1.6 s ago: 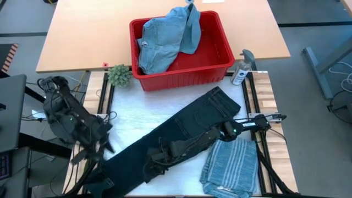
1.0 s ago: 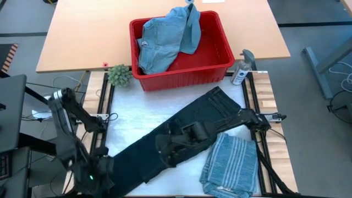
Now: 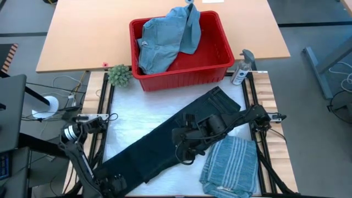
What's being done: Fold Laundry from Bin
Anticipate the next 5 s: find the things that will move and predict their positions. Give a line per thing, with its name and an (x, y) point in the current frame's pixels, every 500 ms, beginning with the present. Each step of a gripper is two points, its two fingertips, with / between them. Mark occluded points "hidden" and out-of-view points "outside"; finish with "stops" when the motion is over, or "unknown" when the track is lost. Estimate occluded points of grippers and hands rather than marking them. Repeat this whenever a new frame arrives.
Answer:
dark blue jeans: (167, 142) (169, 141) (172, 139) (176, 137) (180, 136) stops
robot's left gripper: (110, 184)/(112, 192) (117, 180)/(117, 180) (142, 164)/(142, 164) (153, 147)/(153, 147) (168, 132)/(168, 132) (179, 127)/(179, 127) (186, 141)/(186, 141) (192, 157)/(195, 159) (186, 140)/(193, 148) (186, 135)/(189, 145) (179, 119)/(181, 126)
robot's right gripper: (177, 139)/(177, 135) (179, 140)/(179, 136) (201, 132)/(201, 129) (218, 130)/(218, 127) (220, 135)/(219, 132) (217, 142)/(217, 138) (219, 152)/(219, 148) (222, 155)/(221, 151) (225, 153)/(225, 147) (229, 175)/(229, 168) (256, 188)/(254, 180)

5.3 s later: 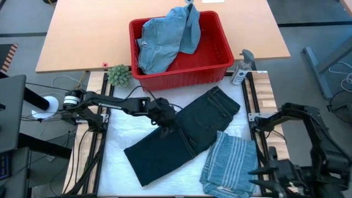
robot's left gripper: (176, 124)/(177, 131) (176, 131)/(174, 137) (175, 135)/(174, 140) (177, 132)/(177, 132) (174, 125)/(174, 125) (173, 120)/(173, 122) (170, 112)/(171, 121) (146, 94)/(148, 103) (138, 101)/(139, 109) (148, 123)/(151, 130) (135, 136)/(140, 139)
robot's right gripper: (249, 181)/(248, 173) (232, 164)/(232, 158) (227, 159)/(228, 153) (226, 158)/(227, 152) (226, 158)/(227, 152) (226, 158)/(227, 152) (217, 143)/(219, 137) (189, 120)/(189, 119) (175, 130)/(175, 130) (187, 130)/(187, 130) (188, 130)/(188, 130)

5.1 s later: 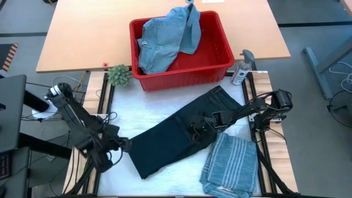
robot's left gripper: (130, 139)/(136, 141) (140, 147)/(143, 152) (140, 151)/(146, 156) (132, 144)/(139, 148) (136, 142)/(141, 148) (146, 153)/(151, 159) (141, 149)/(147, 154) (134, 144)/(142, 145) (120, 144)/(127, 144) (122, 149)/(129, 149) (122, 149)/(129, 148)
robot's right gripper: (189, 129)/(189, 129) (179, 120)/(179, 120) (170, 135)/(170, 135) (167, 133)/(167, 133) (170, 121)/(170, 121) (168, 133)/(168, 133) (167, 133)/(167, 133) (168, 132)/(168, 132) (169, 136)/(169, 136) stops

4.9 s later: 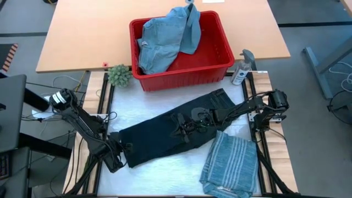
dark blue jeans: (180, 128) (186, 127) (186, 126) (185, 125) (179, 126) (172, 127) (168, 126) (161, 125) (153, 124) (149, 126) (150, 127)
robot's left gripper: (122, 148)/(130, 148) (132, 149)/(138, 148) (137, 146)/(137, 146) (136, 143)/(136, 143) (128, 137)/(128, 137) (127, 128)/(127, 128) (121, 118)/(121, 118) (114, 119)/(114, 119) (110, 111)/(110, 111) (113, 108)/(113, 108) (115, 111)/(115, 111)
robot's right gripper: (169, 136)/(169, 136) (169, 136)/(169, 136) (169, 136)/(169, 136) (178, 127)/(178, 127) (177, 129)/(177, 129) (164, 135)/(164, 135) (162, 120)/(162, 120) (158, 124)/(158, 124) (161, 124)/(161, 124) (159, 134)/(159, 134) (155, 128)/(155, 128)

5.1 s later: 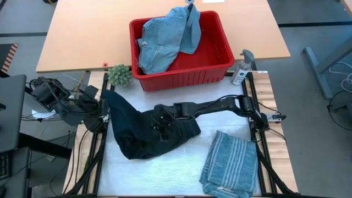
dark blue jeans: (150, 128) (152, 128) (156, 128) (158, 130) (159, 130) (160, 130) (161, 130) (162, 130) stops
robot's left gripper: (116, 110)/(116, 110) (119, 110)/(119, 110) (129, 109)/(129, 109) (141, 115)/(141, 115) (141, 113)/(141, 113) (141, 114)/(141, 114) (154, 117)/(154, 117) (175, 116)/(175, 117) (183, 115)/(183, 115) (187, 113)/(191, 114) (191, 106)/(196, 110)
robot's right gripper: (151, 128)/(151, 128) (142, 129)/(142, 129) (136, 139)/(136, 139) (141, 143)/(141, 143) (148, 140)/(148, 140) (169, 110)/(169, 110) (197, 62)/(197, 62) (215, 56)/(215, 56) (215, 58)/(215, 58) (217, 61)/(217, 61) (218, 69)/(218, 69)

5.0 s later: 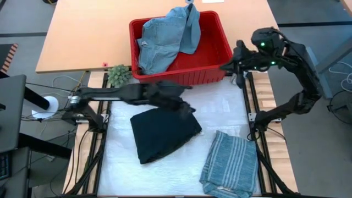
dark blue jeans: (164, 130) (164, 130) (165, 130) (165, 130) (167, 129) (169, 127) (170, 127) (171, 127) (172, 127) stops
robot's left gripper: (191, 106)/(196, 110) (152, 101)/(157, 108) (153, 122)/(157, 128) (153, 127)/(155, 130) (154, 129)/(158, 132) (158, 127)/(163, 130) (160, 129)/(164, 131) (160, 131)/(163, 136) (171, 149)/(173, 152) (173, 150)/(174, 151) (166, 122)/(166, 122)
robot's right gripper: (218, 69)/(218, 69) (185, 95)/(185, 95) (168, 116)/(168, 116) (172, 122)/(172, 122) (176, 119)/(176, 119) (180, 111)/(180, 111) (193, 128)/(193, 128) (193, 128)/(193, 128) (192, 126)/(192, 126) (188, 117)/(188, 117) (181, 101)/(181, 101)

